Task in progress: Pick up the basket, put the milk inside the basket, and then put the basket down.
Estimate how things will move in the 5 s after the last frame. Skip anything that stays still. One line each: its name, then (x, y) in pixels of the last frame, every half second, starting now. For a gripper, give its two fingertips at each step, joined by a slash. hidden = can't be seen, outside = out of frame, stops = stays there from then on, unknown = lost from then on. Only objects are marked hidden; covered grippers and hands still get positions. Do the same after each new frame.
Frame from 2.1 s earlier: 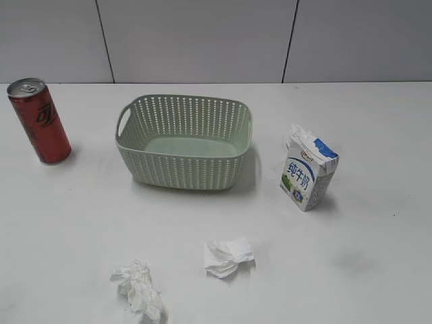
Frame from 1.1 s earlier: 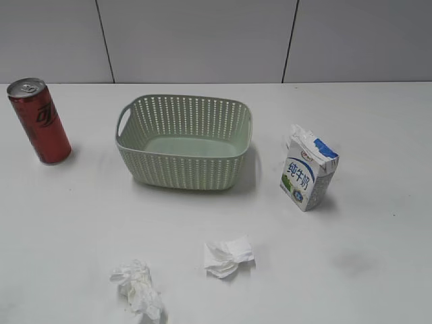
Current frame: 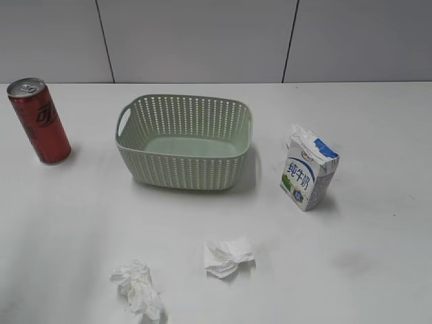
green plastic basket: (184, 142) (184, 142) (185, 142) (188, 145) (186, 140) (180, 129) (180, 128) (179, 130) (178, 133) stops
robot's left gripper: outside (72, 62)/(116, 71) (113, 133)/(147, 140) (135, 146)/(141, 146) (132, 147)/(132, 147) (123, 131)/(123, 131) (123, 132)/(123, 132) (122, 133)/(122, 133) (121, 135)/(121, 135) stops
robot's right gripper: outside outside outside outside outside outside outside outside (348, 70)/(392, 60) (273, 127)/(304, 120) (274, 128)/(274, 128)

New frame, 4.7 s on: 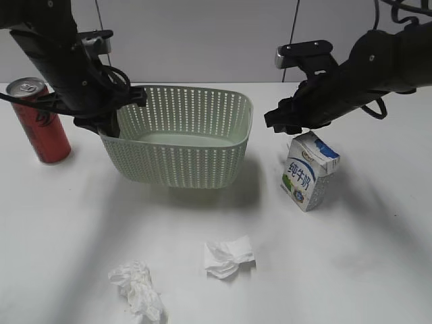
robot's right gripper: (271, 132)/(286, 130) (274, 128)/(275, 128) (258, 131)/(291, 126) (286, 120)/(323, 112) (379, 176)/(426, 169) outside outside outside outside outside (343, 181)/(388, 164)

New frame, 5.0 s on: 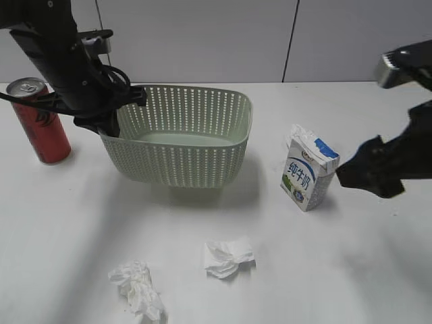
green plastic basket: (178, 136) (178, 136) (178, 136) (178, 133) (179, 131) (179, 133) (178, 137) (180, 141) (186, 146) stops
white and blue milk carton: (309, 171) (309, 171) (308, 172) (265, 131) (222, 91) (204, 96) (201, 133) (202, 136) (207, 142) stops
robot's left gripper: (120, 137)/(120, 137) (119, 138)/(119, 138) (119, 138)/(119, 138) (120, 137)/(120, 137) (122, 133)/(122, 133) (123, 132)/(123, 132) (120, 134)/(120, 134) (124, 138)/(124, 138) (134, 150)/(135, 150) (106, 143)/(146, 139) outside/(53, 65)
robot's right gripper: (343, 181)/(388, 164) (291, 177)/(328, 166) (295, 178)/(313, 172) (301, 137)/(318, 130) (217, 26)/(236, 19) (189, 123)/(203, 115) (179, 117)/(206, 102) (267, 1)/outside (324, 5)/outside (317, 19)/(359, 5) (330, 50)/(373, 36)

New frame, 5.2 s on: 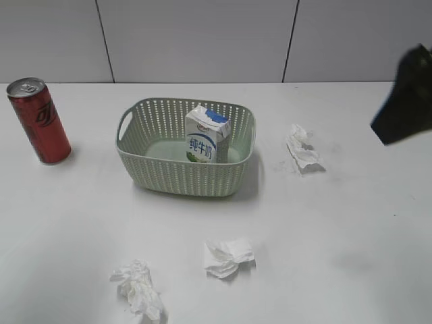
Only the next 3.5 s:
robot's right gripper: (391, 132)/outside (166, 34)/outside outside stops

